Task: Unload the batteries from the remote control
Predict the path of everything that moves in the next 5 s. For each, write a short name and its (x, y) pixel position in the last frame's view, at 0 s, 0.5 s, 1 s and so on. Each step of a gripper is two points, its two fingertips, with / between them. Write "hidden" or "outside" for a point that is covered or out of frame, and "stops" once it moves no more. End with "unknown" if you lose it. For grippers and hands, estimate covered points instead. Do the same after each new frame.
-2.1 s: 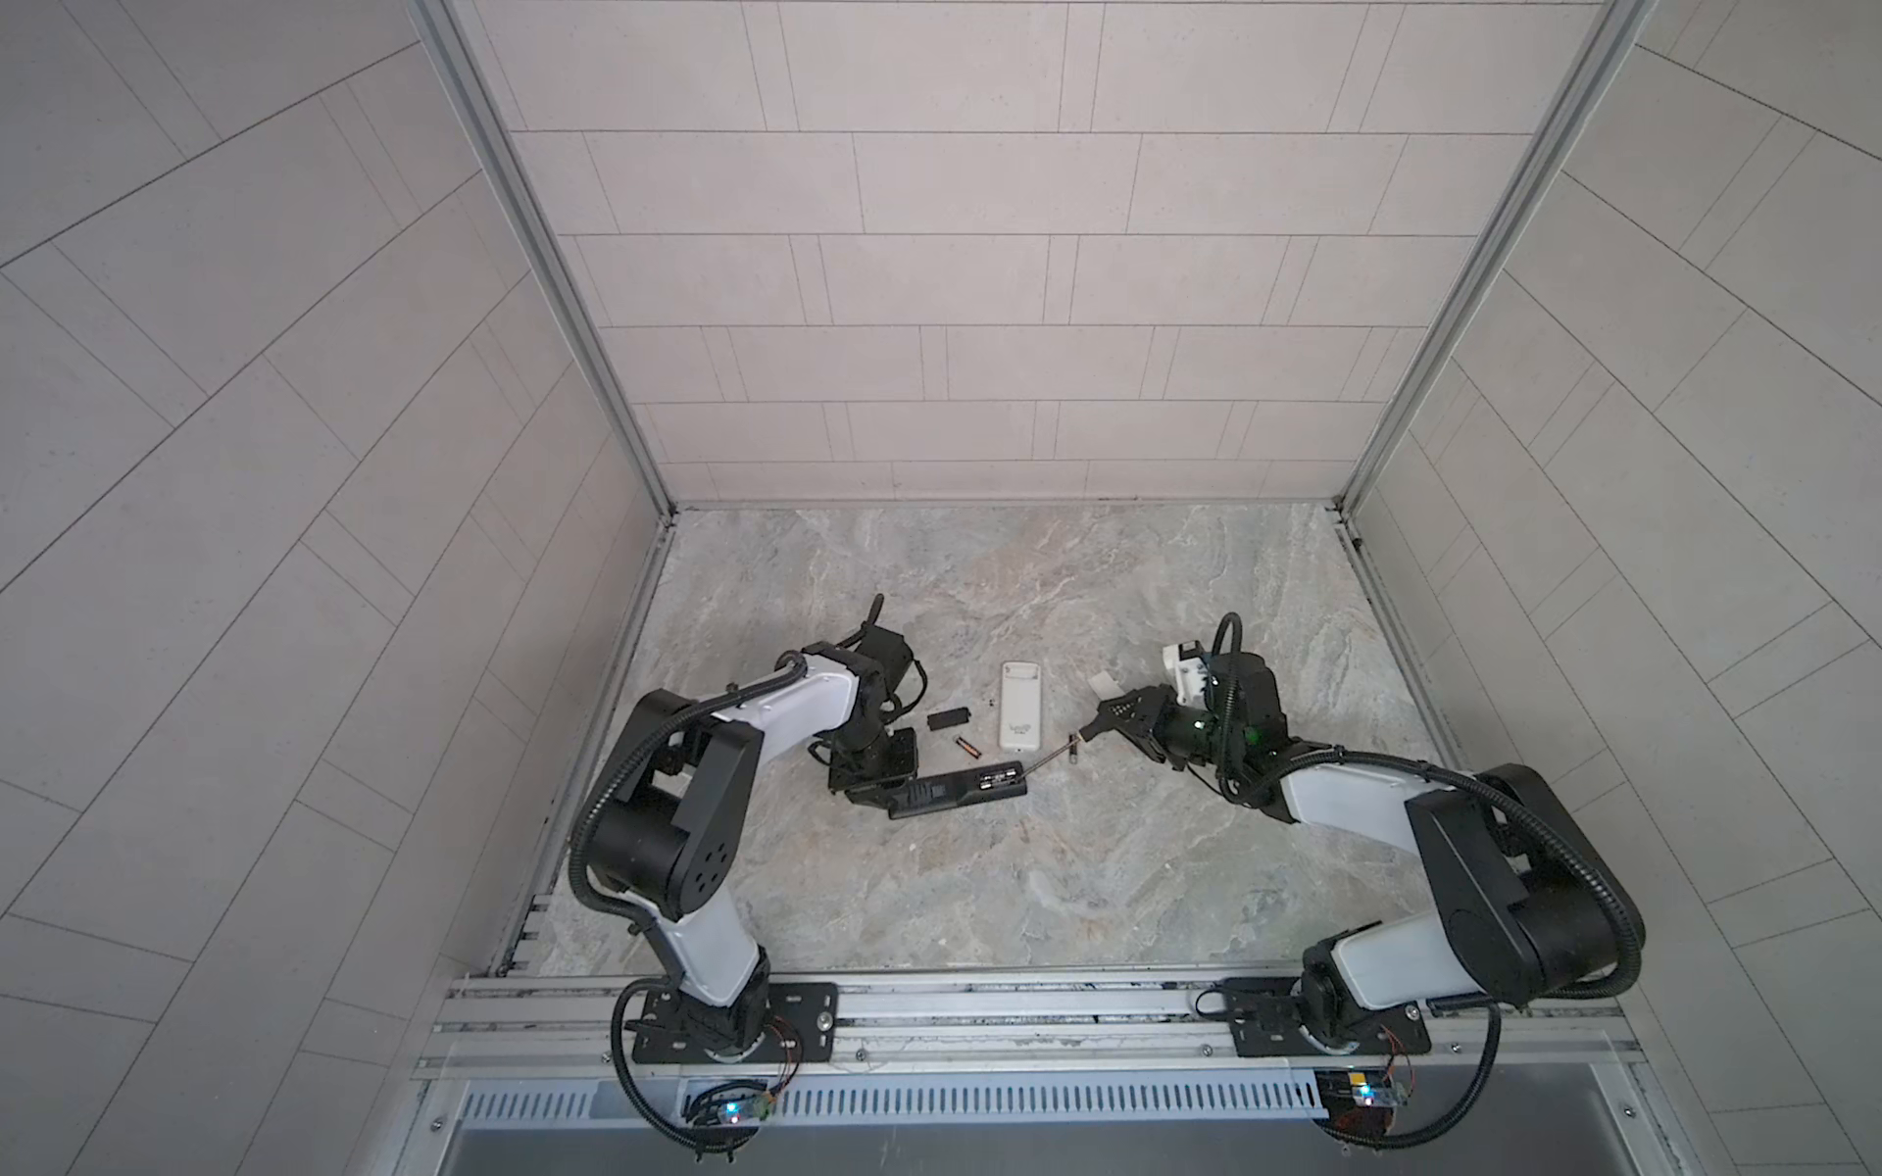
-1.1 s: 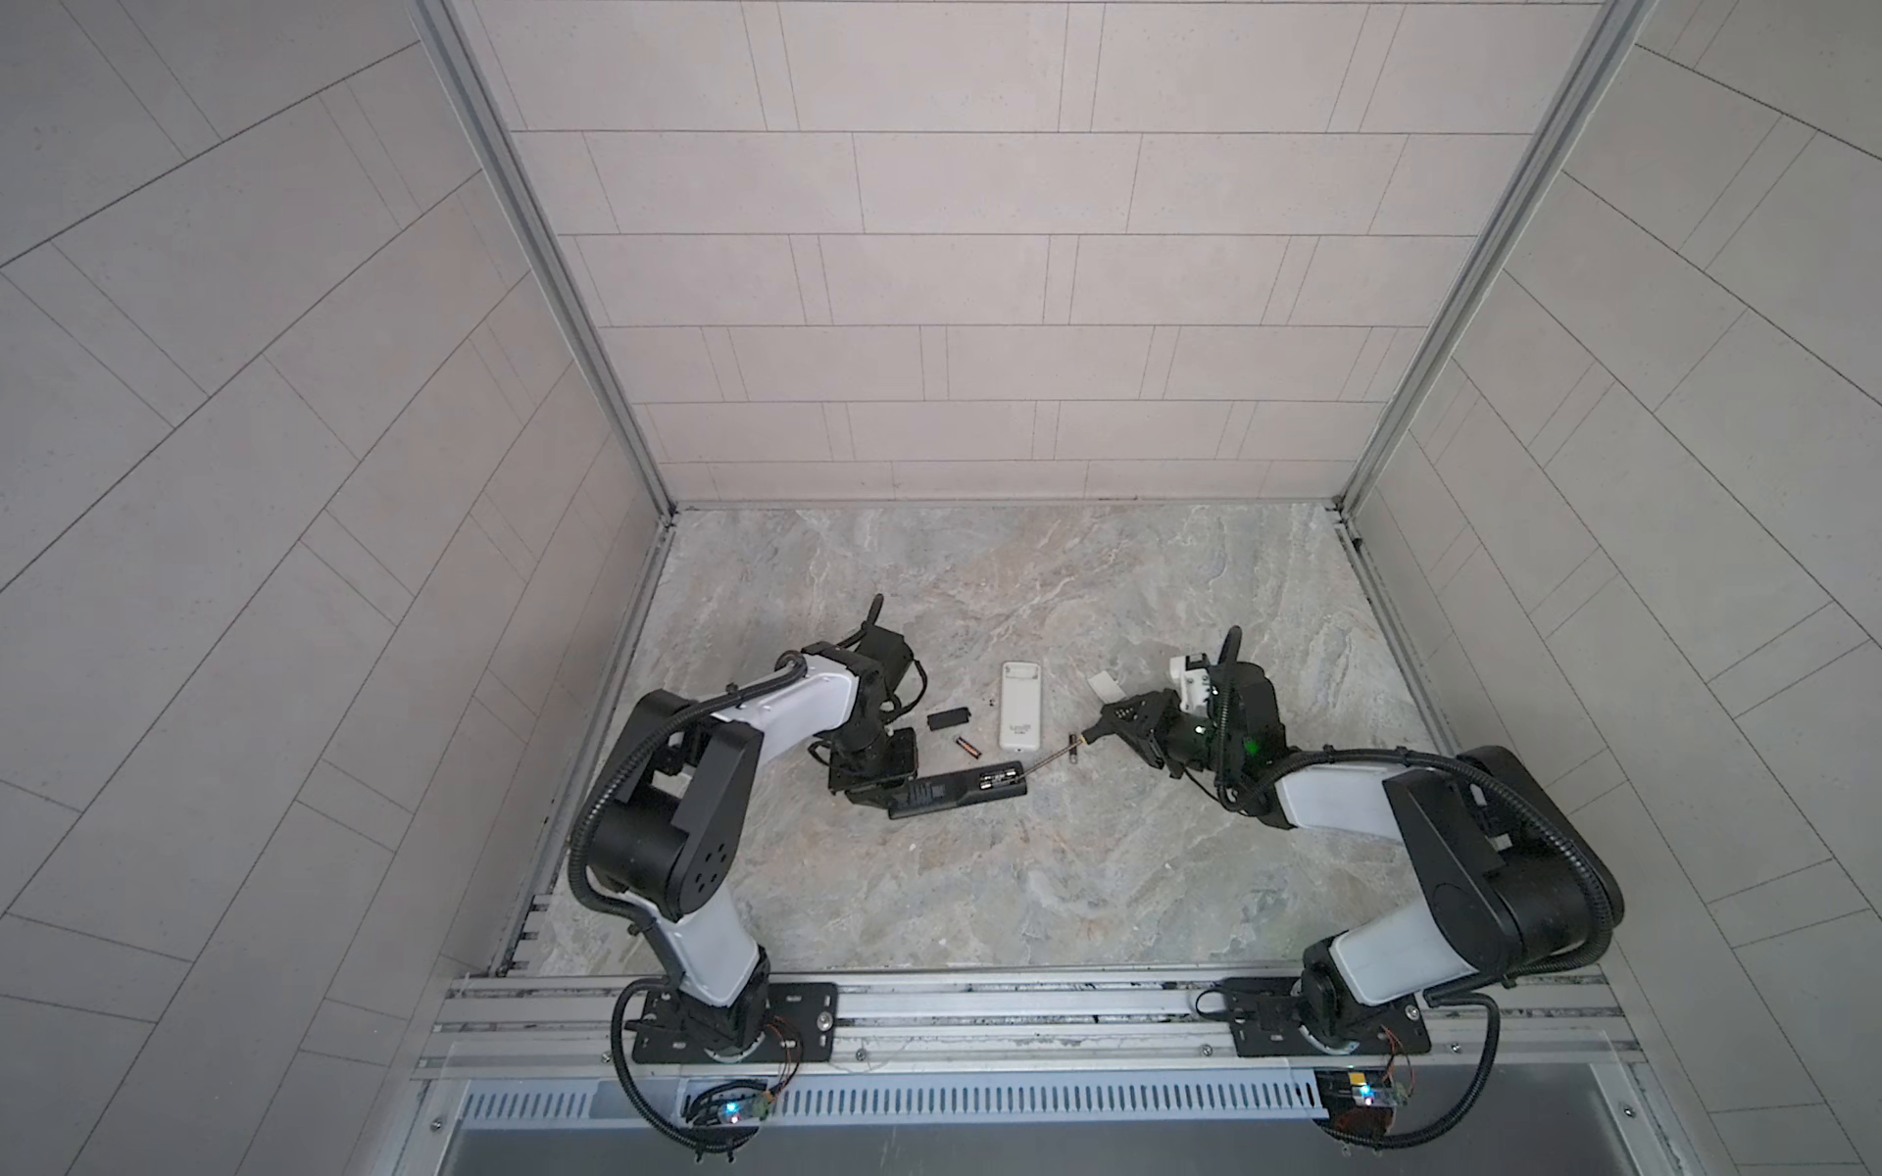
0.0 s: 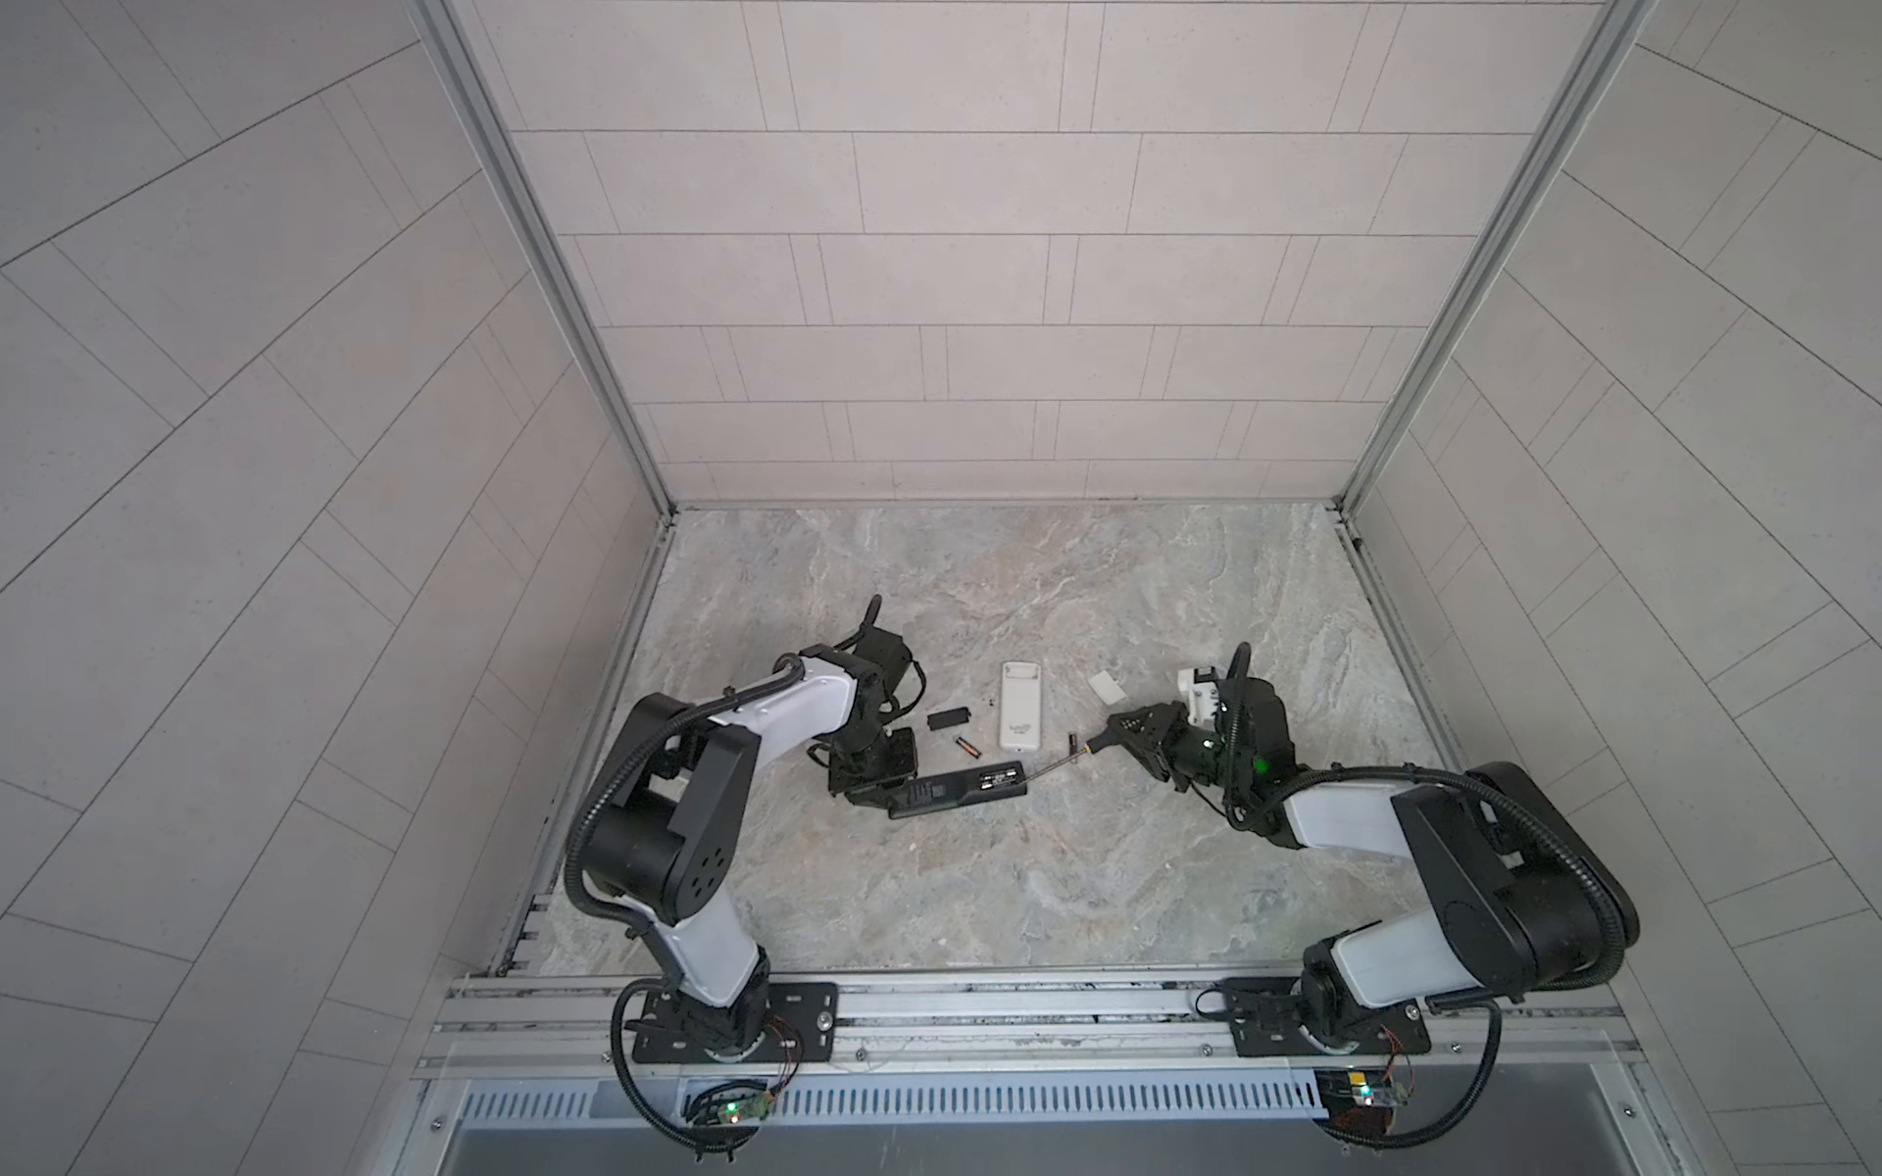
screwdriver with yellow and black handle: (1097, 744) (1104, 766) (1108, 741) (1070, 716) (1040, 692) (1034, 695) (1030, 696) (1026, 695) (1022, 694) stops
small dark battery: (1000, 773) (1000, 773) (1000, 771) (1000, 766) (1000, 764) (1000, 764) (1000, 763) (1000, 760) (1000, 757) (967, 747) hidden
right gripper: (1115, 741)/(1106, 723) (1130, 751)/(1117, 735) (1131, 727)/(1115, 714) (1085, 712)/(1067, 701) (1049, 697)/(1031, 685) (1043, 699)/(1023, 687) (1039, 699)/(1019, 687) (1036, 698)/(1016, 686) (1033, 697)/(1013, 685) stops

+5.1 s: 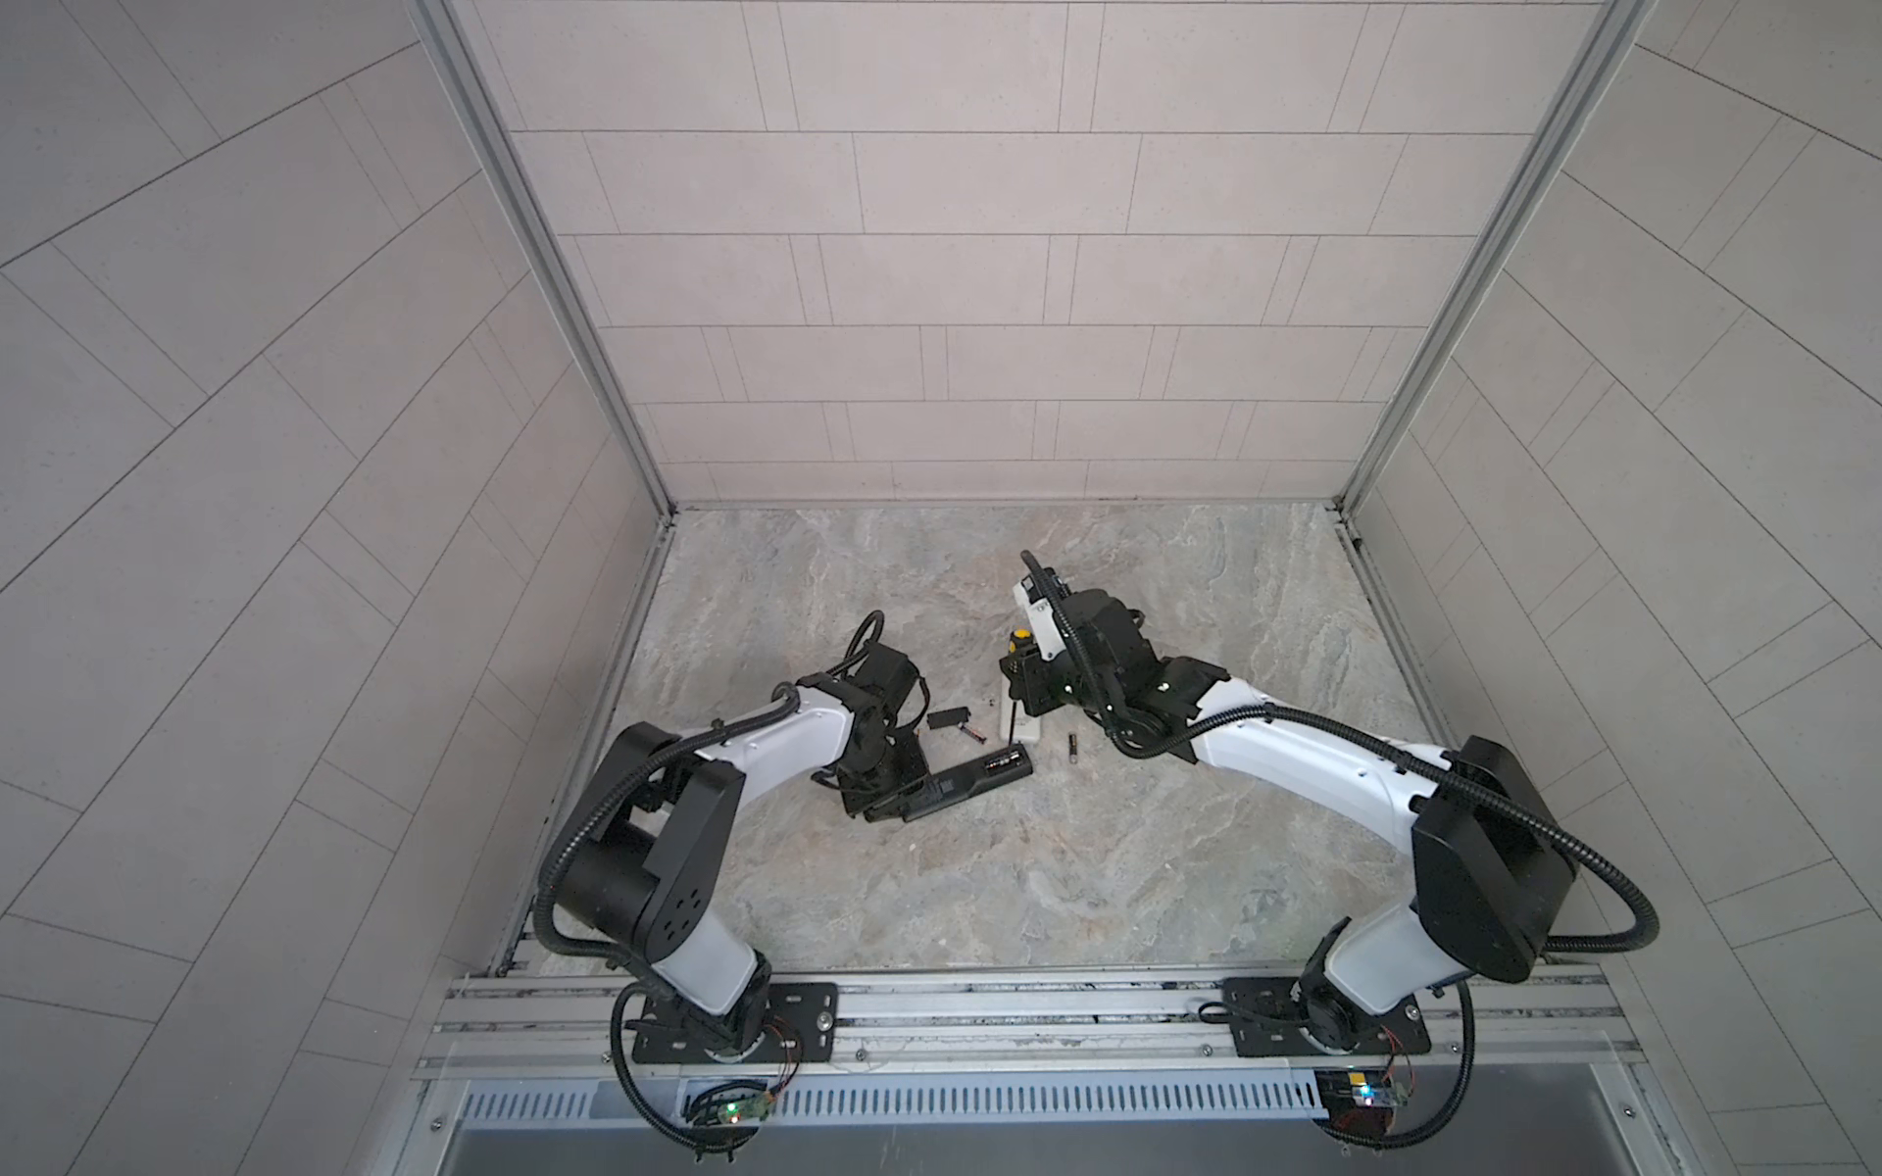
screwdriver with yellow and black handle: (1015, 688) (1020, 694) (1022, 694) (1027, 691) (1033, 688) (1029, 691) (1014, 698) (998, 705) (988, 709) stops
left gripper: (903, 814)/(929, 779) (876, 735)/(917, 720) (872, 741)/(910, 728) (879, 742)/(914, 729) (890, 747)/(927, 734) (896, 763)/(934, 755) (899, 780)/(938, 771) (898, 785)/(936, 774) (888, 797)/(928, 778) stops
right gripper: (1023, 691)/(1003, 679) (1029, 697)/(1009, 685) (1031, 697)/(1011, 685) (1036, 694)/(1016, 682) (1042, 691)/(1022, 679) (1038, 694)/(1017, 683) (1023, 701)/(1002, 692) (1007, 708)/(986, 699) (997, 713)/(976, 704) stops

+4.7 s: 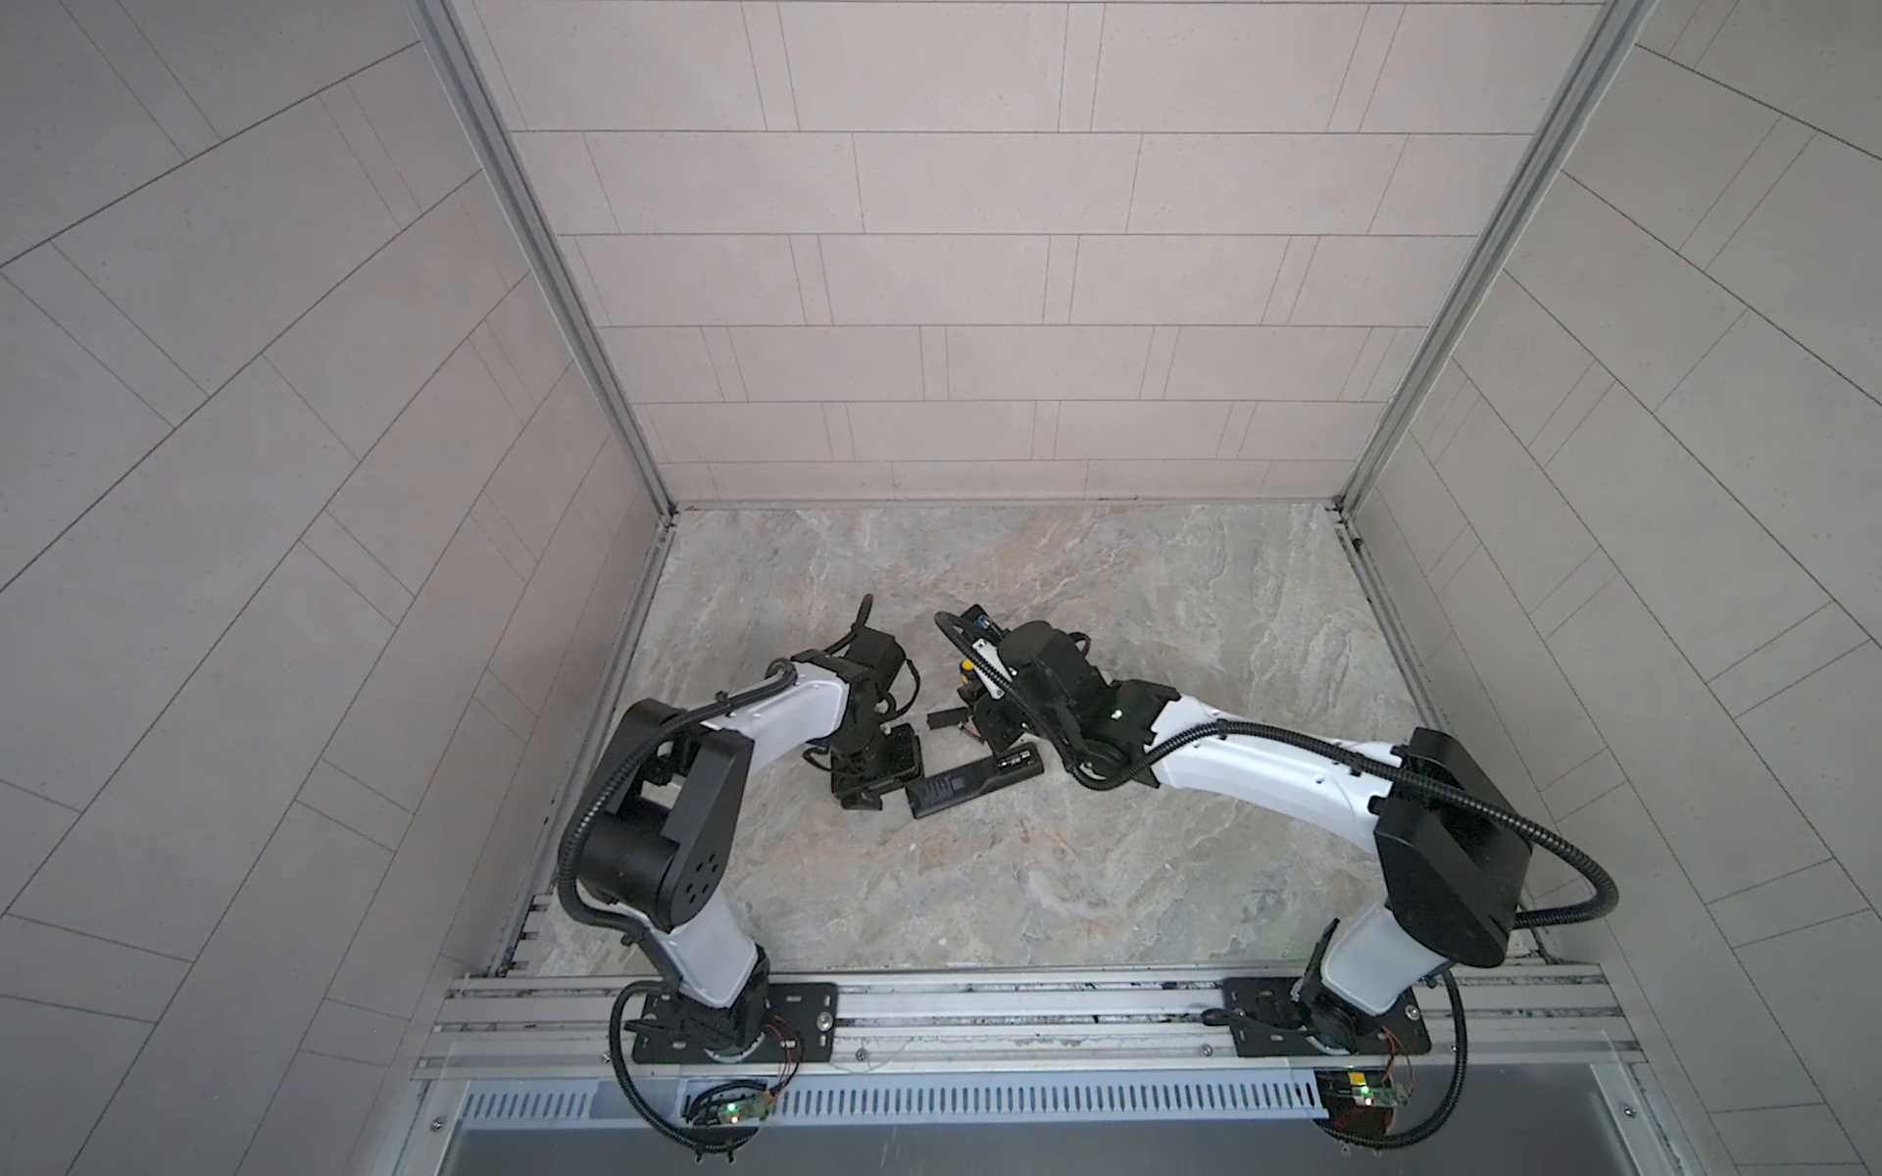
screwdriver with yellow and black handle: (985, 711) (985, 714) hidden hidden (988, 720) (988, 720) hidden hidden (1029, 694) (1063, 726) (1066, 721)
left gripper: (879, 806)/(920, 779) (879, 806)/(920, 776) (879, 806)/(920, 776) (879, 806)/(920, 776) (879, 806)/(920, 776) (879, 806)/(920, 776) (879, 806)/(920, 776) (882, 806)/(923, 782) (894, 759)/(935, 747) (938, 756)/(982, 747) (961, 776)/(1006, 774)
right gripper: (991, 717)/(970, 711) (991, 720)/(970, 717) (991, 737)/(970, 735) (985, 738)/(965, 735) (994, 729)/(973, 726) (997, 726)/(976, 723) (1006, 750)/(985, 747) (1003, 753)/(982, 750) (1038, 700)/(1015, 697) (1070, 724)/(1046, 721) (1073, 719)/(1049, 714)

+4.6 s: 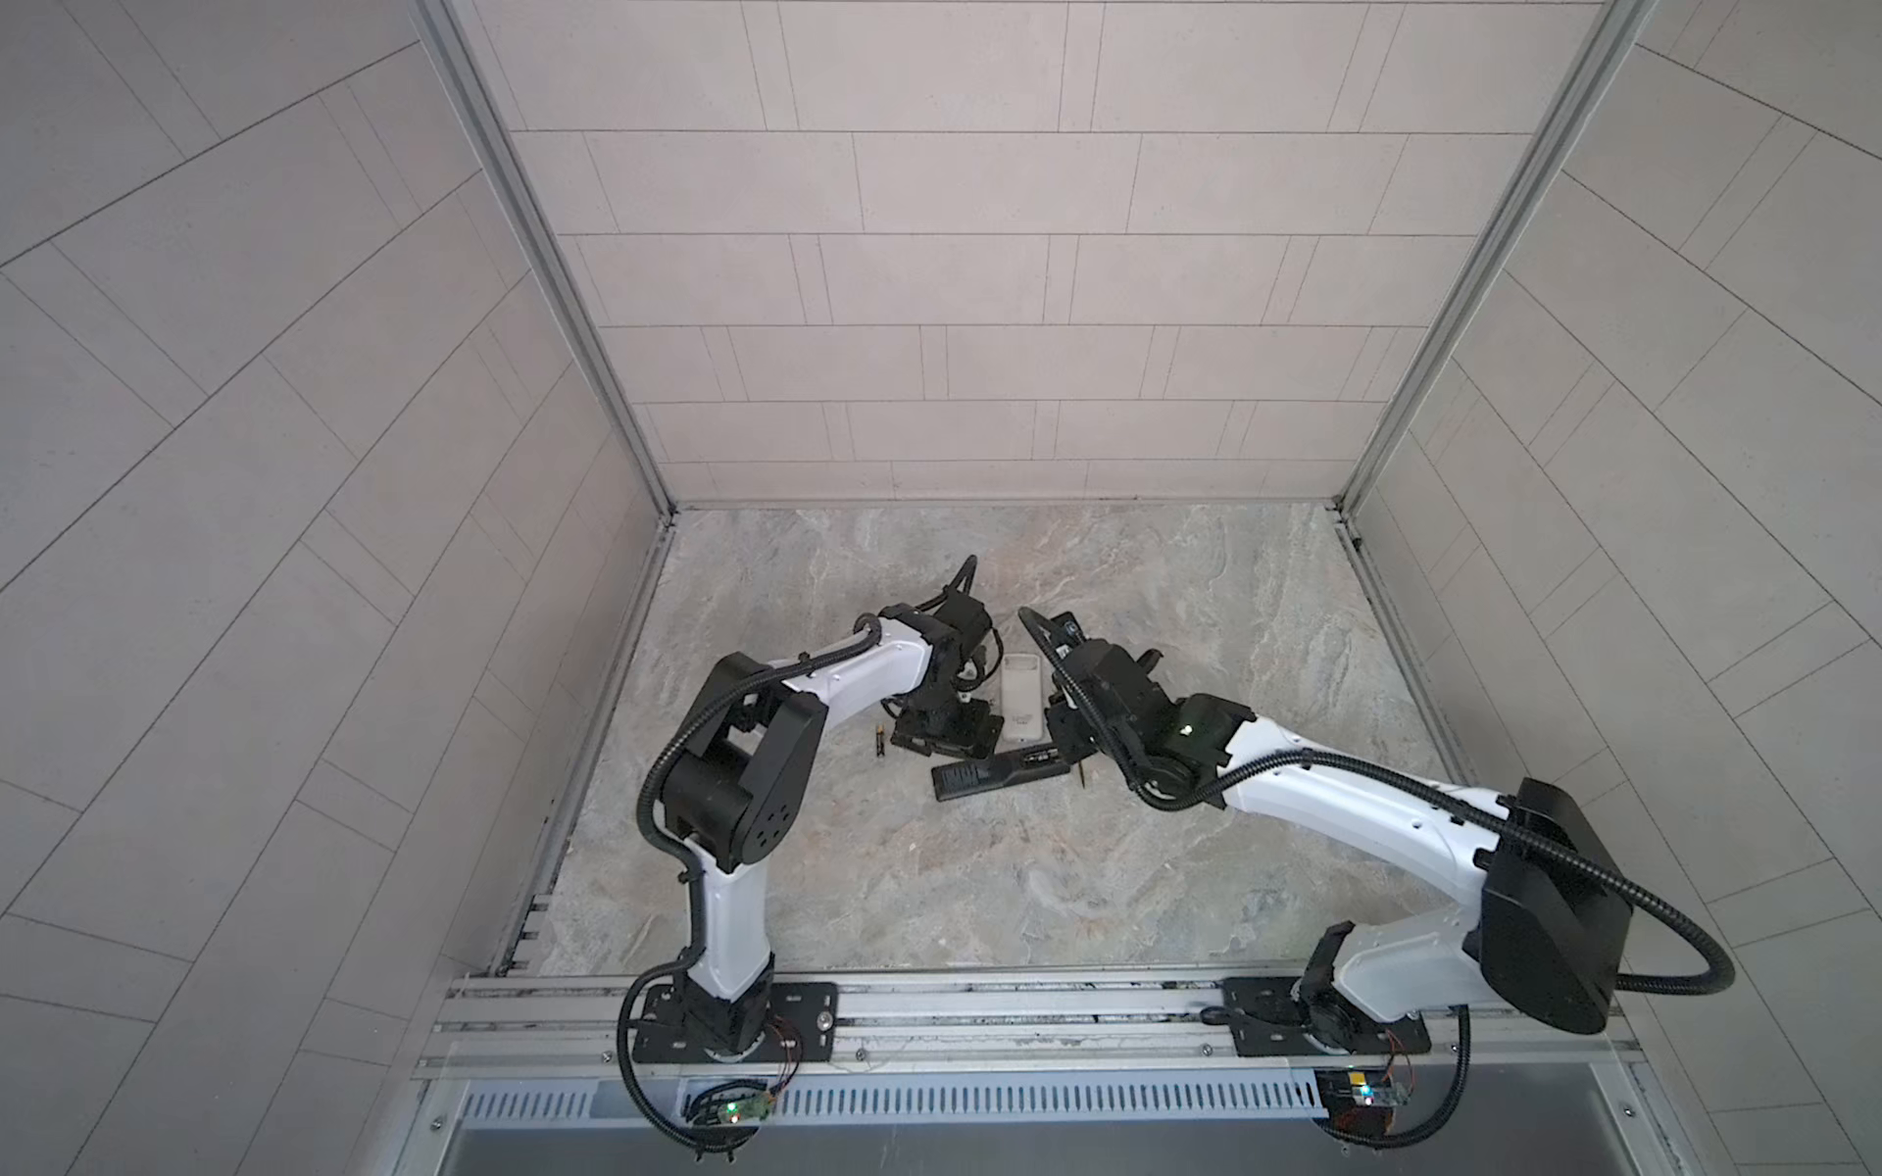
black remote control: (1000, 770) (1004, 779) (1009, 788) (1026, 800) (1032, 797) (1050, 782) stops
screwdriver with yellow and black handle: (1070, 732) (1064, 719) (1059, 706) (1065, 676) (1132, 670) (1167, 688) (1148, 719) (1129, 750) (1097, 768) (1112, 755) (1115, 753)
left gripper: (947, 756)/(991, 747) (965, 781)/(1010, 781) (982, 806)/(1029, 814) (997, 817)/(1056, 832) (1012, 820)/(1076, 835) (1059, 791)/(1120, 794) (1017, 747)/(1075, 750) (976, 703)/(1029, 706) (997, 720)/(1053, 725) (1021, 737)/(1077, 744) (1015, 750)/(1070, 753)
right gripper: (1076, 729)/(1053, 726) (1072, 716)/(1048, 711) (1067, 703)/(1044, 697) (1073, 682)/(1053, 673) (1147, 667)/(1126, 659) (1179, 688)/(1159, 676) (1160, 722)/(1138, 710) (1141, 756)/(1117, 744) (1108, 766)/(1086, 755) (1122, 758)/(1099, 749) (1126, 755)/(1103, 747)

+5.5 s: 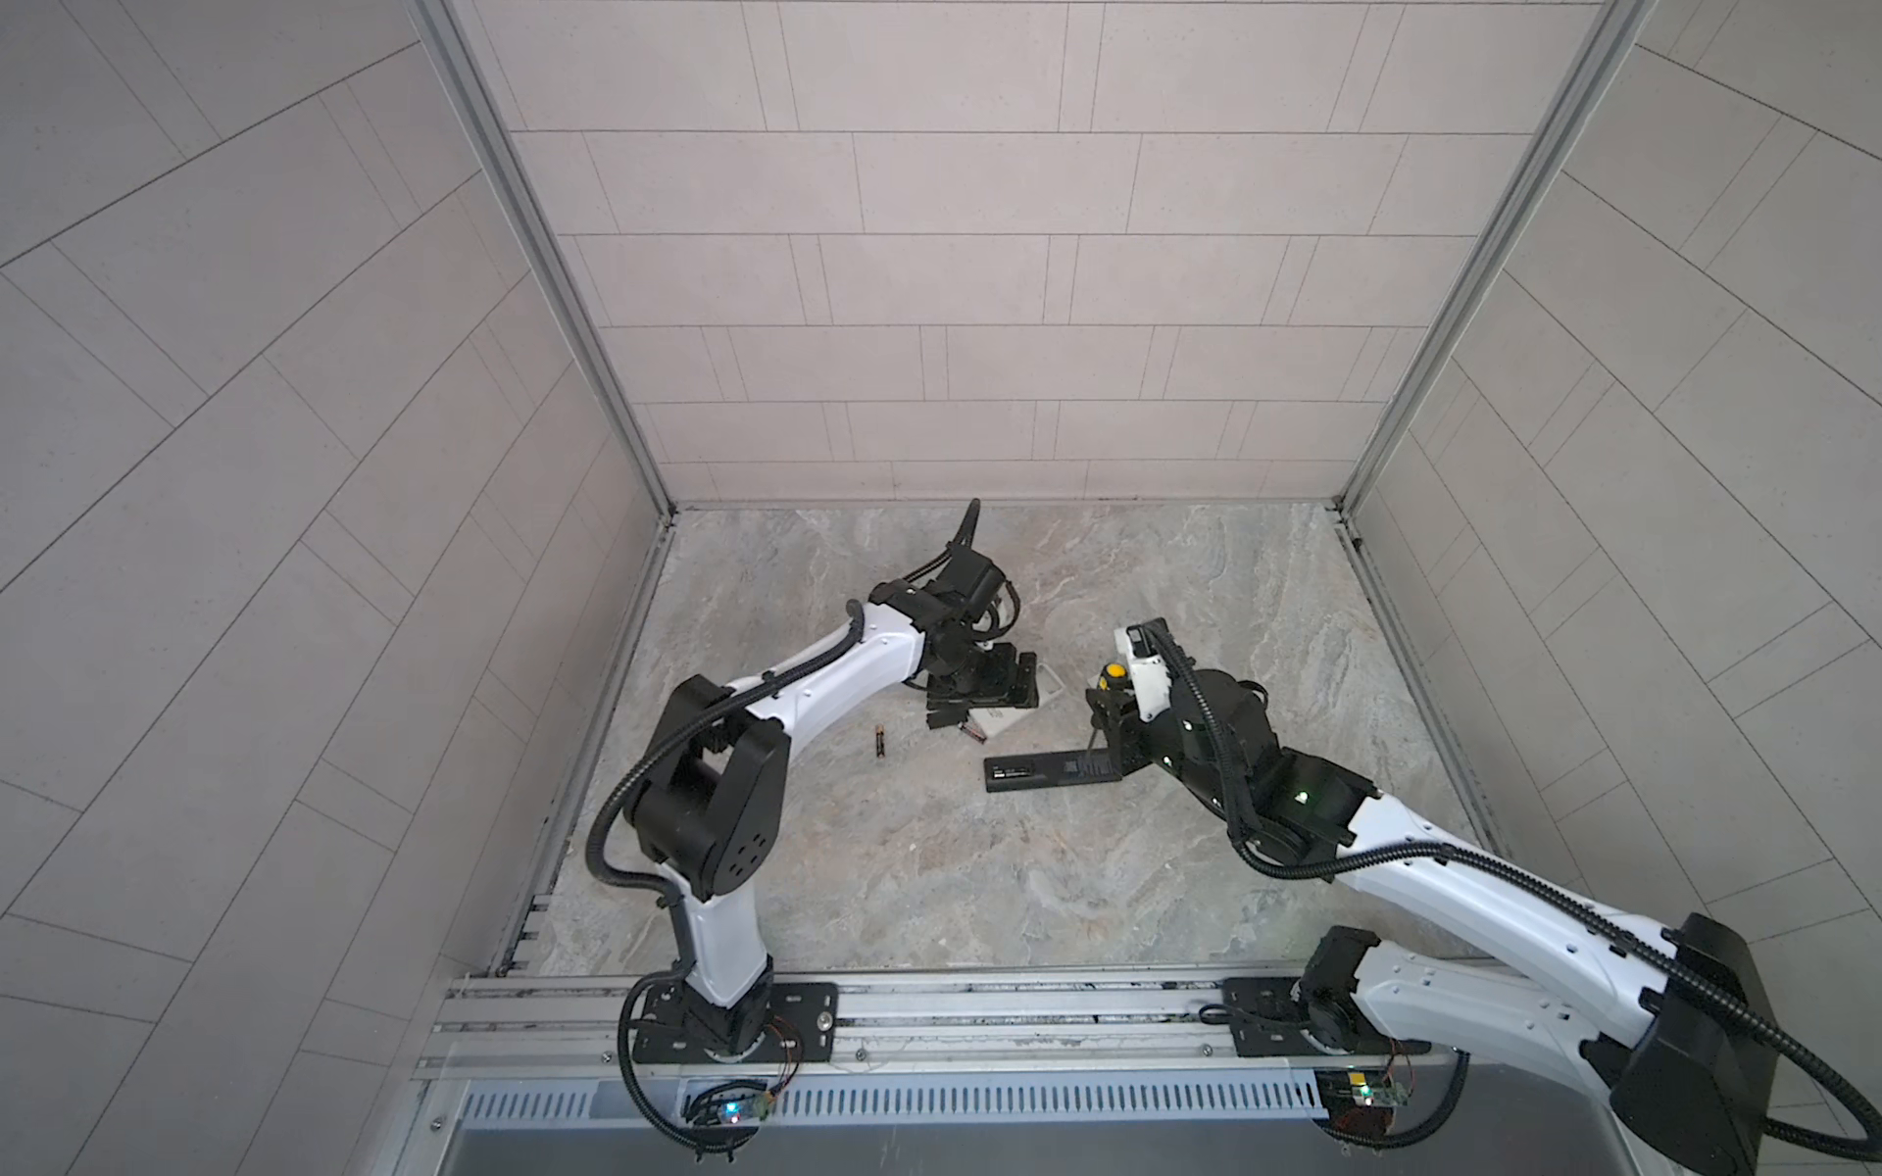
screwdriver with yellow and black handle: (1103, 714) (1032, 706) (1027, 710) (1031, 712) (1034, 714) (1042, 712) (1053, 711) (1064, 709) (1073, 709) stops
left gripper: (979, 709)/(1035, 703) (938, 782)/(979, 761) (957, 774)/(983, 754) (967, 778)/(988, 758) (975, 784)/(995, 763) (979, 785)/(999, 764) (982, 783)/(1003, 761) stops
right gripper: (1115, 717)/(1094, 706) (1044, 706)/(1023, 694) (1037, 710)/(1017, 698) (1042, 713)/(1021, 701) (1044, 717)/(1023, 705) (1051, 715)/(1030, 703) (1063, 712)/(1043, 700) (1075, 710)/(1056, 696) (1084, 709)/(1067, 694) stops

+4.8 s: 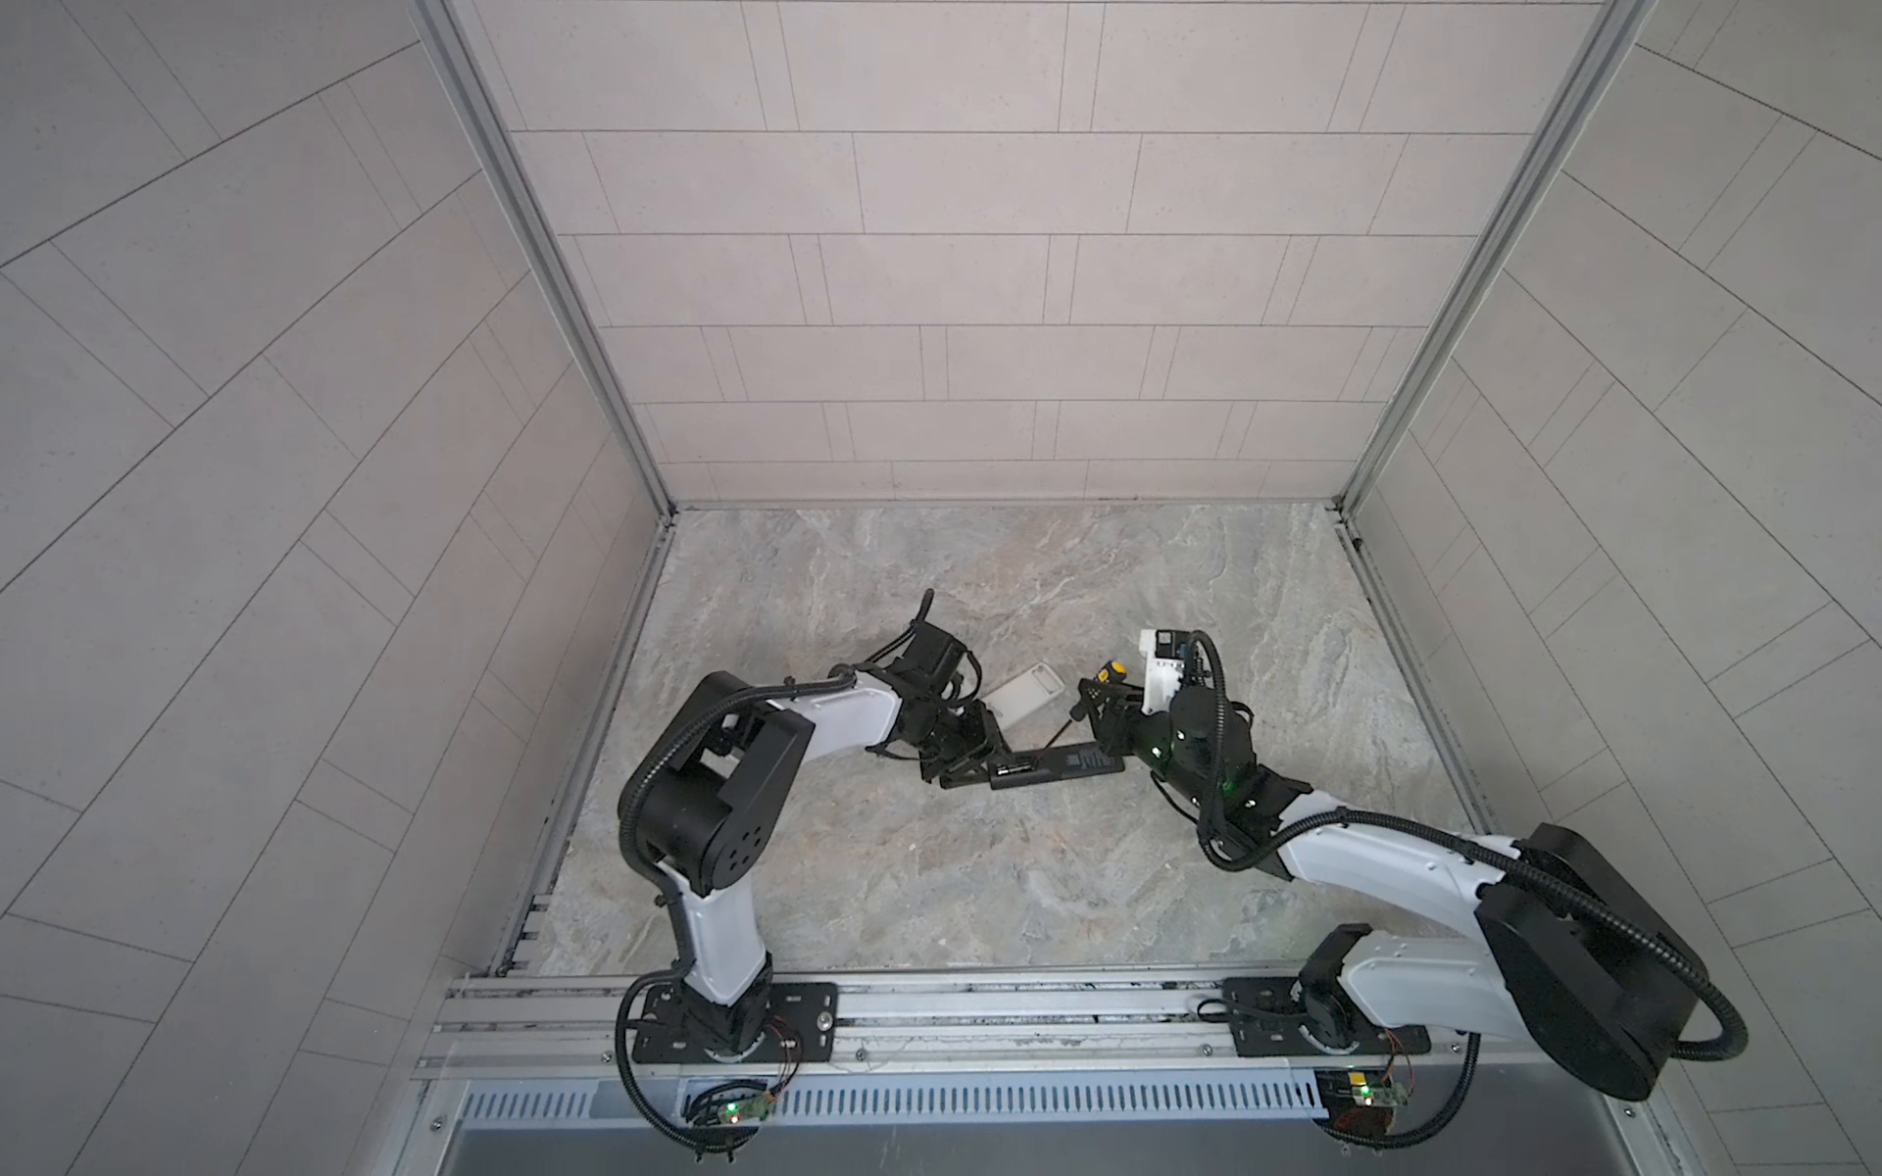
left gripper: (991, 779)/(1012, 756) (991, 779)/(1012, 756) (994, 779)/(1015, 756) (982, 779)/(1009, 756) (968, 773)/(997, 756) stops
right gripper: (1097, 706)/(1079, 691) (1103, 706)/(1085, 691) (1106, 700)/(1088, 685) (1094, 697)/(1076, 682) (1094, 694)/(1076, 679) (1084, 697)/(1066, 682) (1075, 699)/(1058, 684) (1068, 699)/(1050, 684) (1061, 700)/(1042, 687) stops

